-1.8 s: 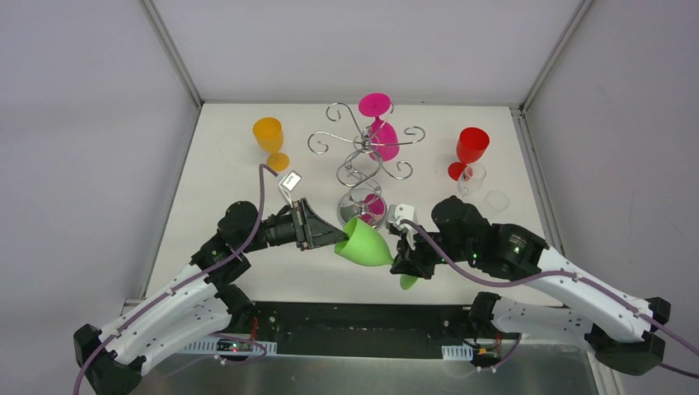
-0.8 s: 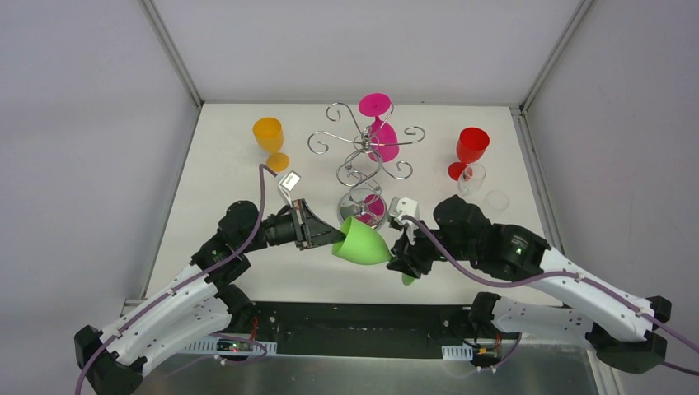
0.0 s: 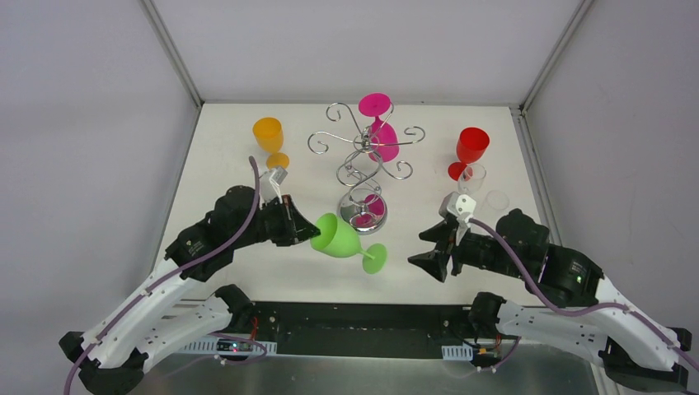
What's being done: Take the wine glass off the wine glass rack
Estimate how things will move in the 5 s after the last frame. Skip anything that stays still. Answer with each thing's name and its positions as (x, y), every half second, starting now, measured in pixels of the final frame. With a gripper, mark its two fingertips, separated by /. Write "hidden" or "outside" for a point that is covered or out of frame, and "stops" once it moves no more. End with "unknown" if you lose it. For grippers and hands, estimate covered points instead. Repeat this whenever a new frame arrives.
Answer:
green wine glass: (344, 240) (312, 217) (281, 189) (267, 175) (264, 170) (263, 166) stops
robot's left gripper: (320, 230)/(320, 230) (288, 214)/(288, 213) (257, 181)/(258, 180) (244, 166)/(244, 165) (242, 160)/(243, 160) (242, 158)/(243, 157) (242, 155)/(244, 154) (244, 161)/(248, 159) (239, 156)/(250, 152) (243, 158)/(256, 153) (261, 173)/(276, 167)
robot's right gripper: (408, 257)/(418, 236) (405, 252)/(418, 235) (407, 250)/(422, 235) (412, 253)/(427, 239) (417, 256)/(432, 241) (418, 255)/(434, 240) (418, 247)/(439, 234) (417, 242)/(442, 230) (416, 218)/(451, 208) (415, 179)/(451, 175) (403, 129)/(430, 134)

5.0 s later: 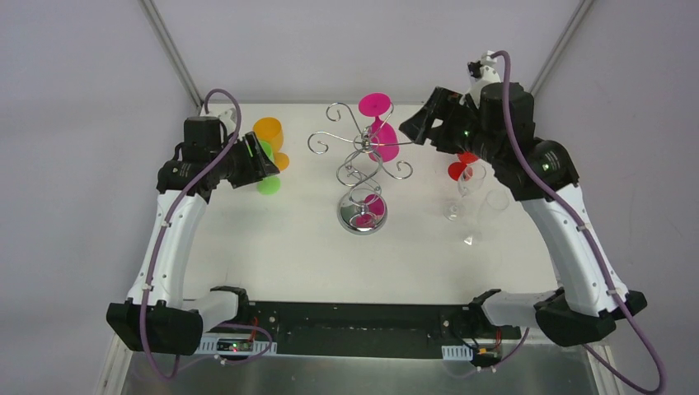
robot's left gripper: (263, 175)/(278, 169) (275, 192)/(289, 187) (282, 207)/(294, 203) (286, 209)/(297, 207) stops
robot's right gripper: (403, 126)/(428, 132) (402, 98)/(414, 104) (395, 83)/(403, 89) (390, 86)/(396, 91) (382, 87)/(387, 92) (380, 88)/(383, 92) (379, 94)/(382, 98) (377, 103)/(377, 103) (377, 103)/(377, 103) (380, 100)/(380, 100) (388, 96)/(388, 96)

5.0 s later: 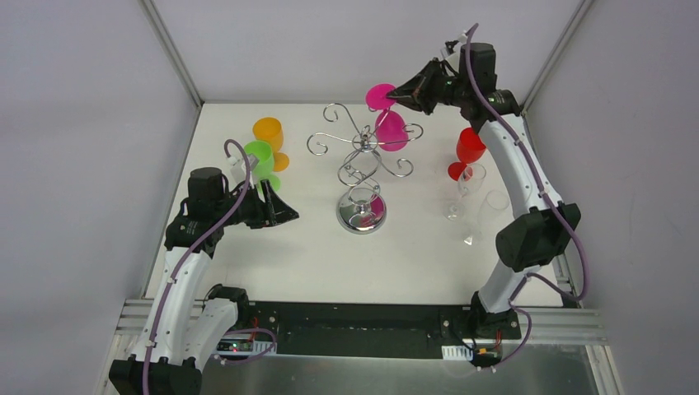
pink wine glass: (388, 119) (387, 126) (383, 119) (379, 111) (376, 104) (401, 107) (427, 111) (438, 129) (430, 168) (421, 207) (387, 244)
robot's left gripper: (286, 214)/(298, 212) (286, 213)/(297, 212) (285, 213)/(297, 211) (285, 213)/(297, 211) (285, 214)/(297, 212) (285, 215)/(297, 213) (285, 215)/(298, 213) (289, 218)/(300, 215) (294, 223)/(303, 218) (295, 230)/(302, 224) (297, 241)/(304, 234)
robot's right gripper: (389, 96)/(389, 96) (389, 103)/(389, 103) (372, 107)/(372, 107) (363, 97)/(363, 97) (379, 80)/(379, 80) (413, 75)/(413, 75) (439, 87)/(439, 87) (451, 118)/(451, 118) (455, 169)/(455, 169) (428, 210)/(428, 210) (388, 255)/(388, 255)

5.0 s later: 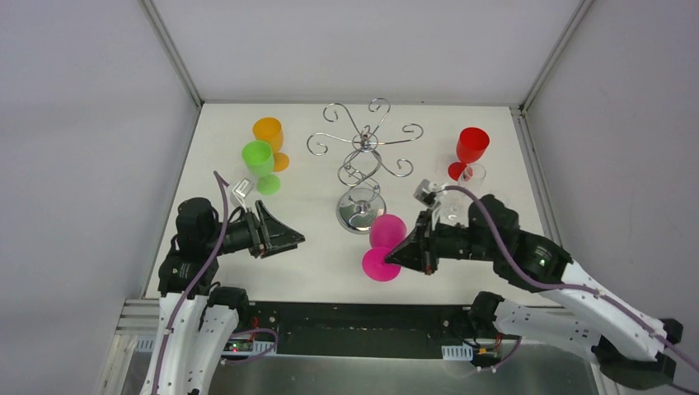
pink wine glass: (384, 247) (358, 242) (346, 248) (341, 242) (342, 239) (344, 241) (345, 250) (346, 259) (345, 270) (339, 278) (337, 281)
robot's left gripper: (298, 241)/(304, 234) (303, 252)/(308, 243) (323, 262)/(330, 255) (332, 267)/(338, 261) (341, 274)/(346, 272) (347, 272)/(348, 272) (346, 275)/(347, 275) (342, 290)/(343, 290) (335, 305)/(335, 306) (331, 311)/(330, 312) (329, 312)/(328, 313)
robot's right gripper: (385, 257)/(385, 257) (356, 269)/(356, 269) (343, 286)/(343, 286) (336, 285)/(336, 285) (335, 282)/(335, 282) (337, 282)/(337, 282) (348, 283)/(353, 269) (370, 274)/(378, 256) (377, 248)/(387, 236) (369, 264)/(376, 252) (360, 271)/(364, 261)

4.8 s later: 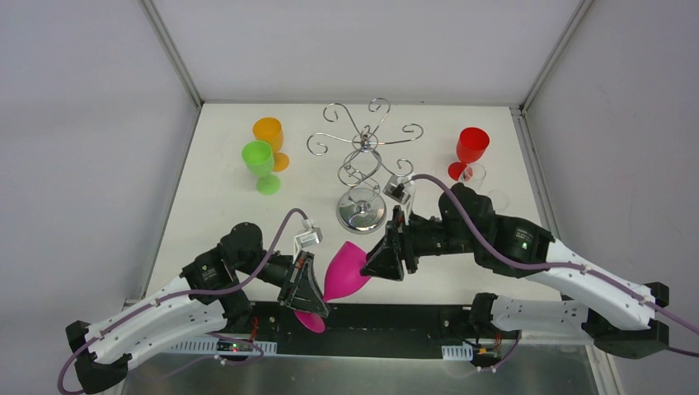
pink wine glass: (337, 280) (335, 282) (335, 285) (341, 289) (365, 282) (406, 255) (437, 234) (444, 224) stops
robot's left gripper: (329, 311)/(329, 313) (327, 312)/(327, 313) (326, 314)/(325, 315) (327, 310)/(325, 316) (327, 301)/(326, 311) (325, 293)/(328, 306) (319, 284)/(326, 299) (314, 278)/(323, 295) (310, 274)/(322, 291) stops
robot's right gripper: (361, 270)/(366, 258) (355, 272)/(357, 265) (352, 274)/(353, 273) (352, 279)/(352, 279) (372, 279)/(372, 279) (410, 248)/(410, 248) (436, 224)/(436, 224) (435, 212)/(435, 212) (433, 211)/(433, 211) (430, 210)/(435, 210) (431, 206)/(445, 205)

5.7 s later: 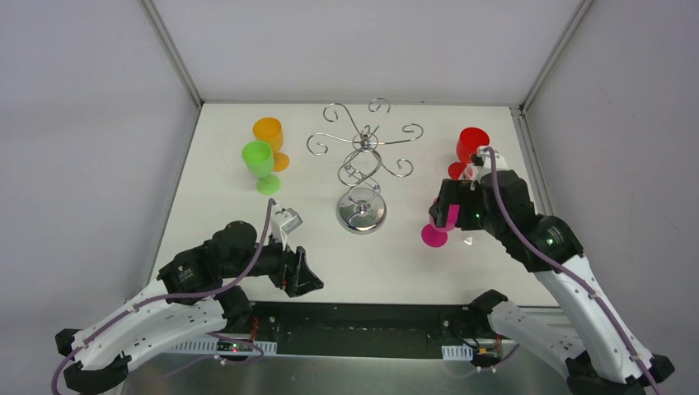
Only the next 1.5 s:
robot's left gripper: (308, 267)/(323, 283) (301, 253)/(322, 266) (302, 251)/(323, 262) (301, 249)/(321, 258)
robot's right gripper: (432, 209)/(467, 208) (418, 234)/(444, 227) (388, 257)/(412, 241) (367, 257)/(397, 242)

